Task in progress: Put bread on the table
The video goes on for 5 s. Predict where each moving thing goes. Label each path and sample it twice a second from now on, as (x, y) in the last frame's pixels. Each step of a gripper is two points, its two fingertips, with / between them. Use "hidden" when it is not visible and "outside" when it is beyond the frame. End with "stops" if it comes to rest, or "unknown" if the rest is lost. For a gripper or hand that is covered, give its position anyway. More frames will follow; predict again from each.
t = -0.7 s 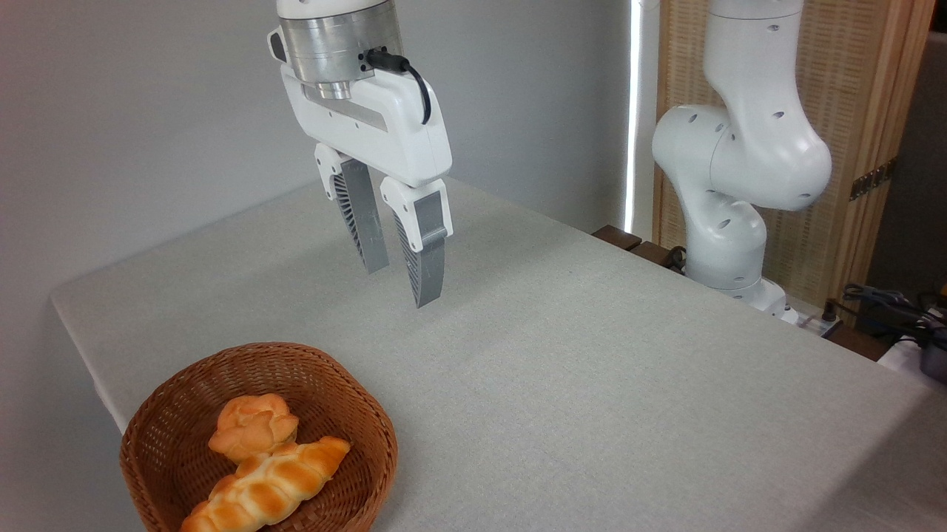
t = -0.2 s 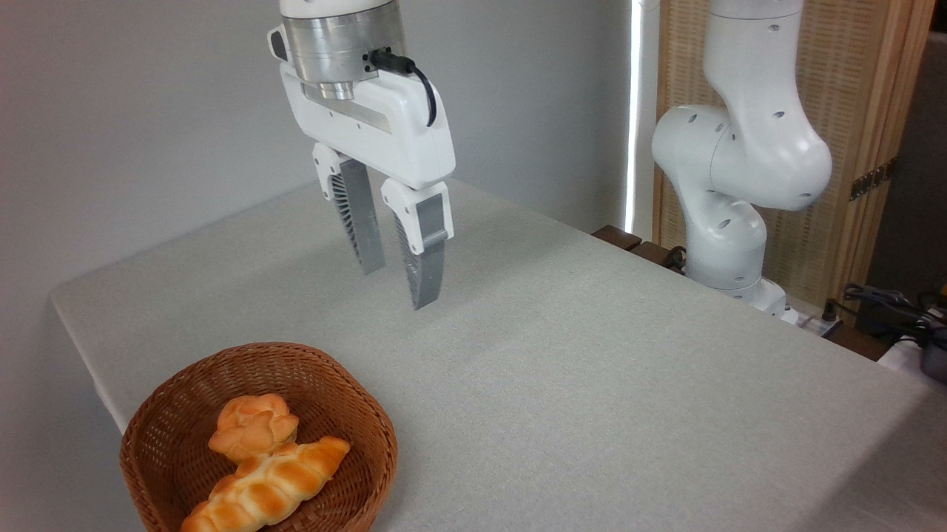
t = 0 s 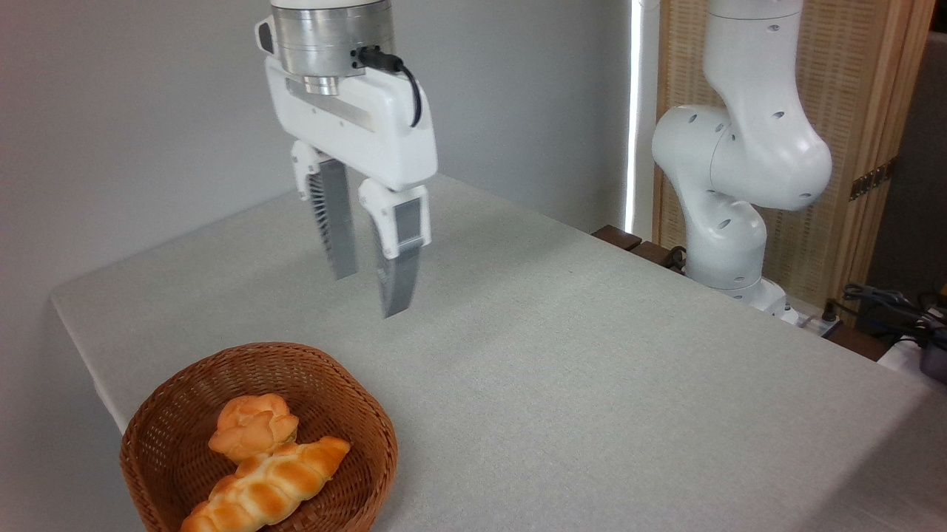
round bread roll: (254, 427) (254, 427) (254, 427) (252, 423) (252, 422) (239, 417) (277, 351) (369, 294) (412, 304) (428, 338) (432, 340)
robot gripper: (395, 313)/(345, 276) (304, 376)/(269, 332) (243, 434)/(220, 385) (245, 453)/(226, 406) (242, 450)/(231, 418) (227, 431)/(220, 409) (264, 357)/(254, 338) (356, 303)/(347, 289) (393, 305)/(383, 287) (402, 323)/(387, 299) (373, 295)/(345, 257)

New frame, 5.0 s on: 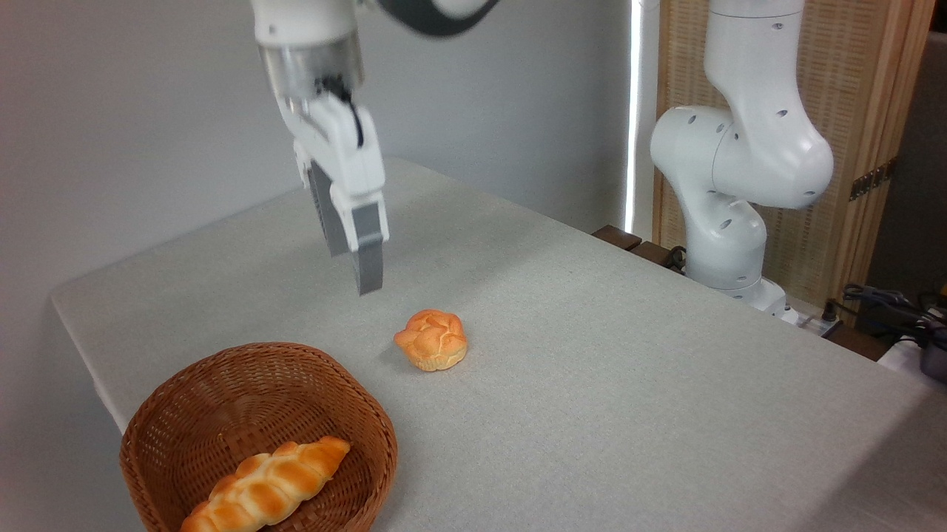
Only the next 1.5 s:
robot gripper: (370, 291)/(340, 253) (385, 288)/(349, 252) (401, 284)/(357, 251) (416, 281)/(365, 250)

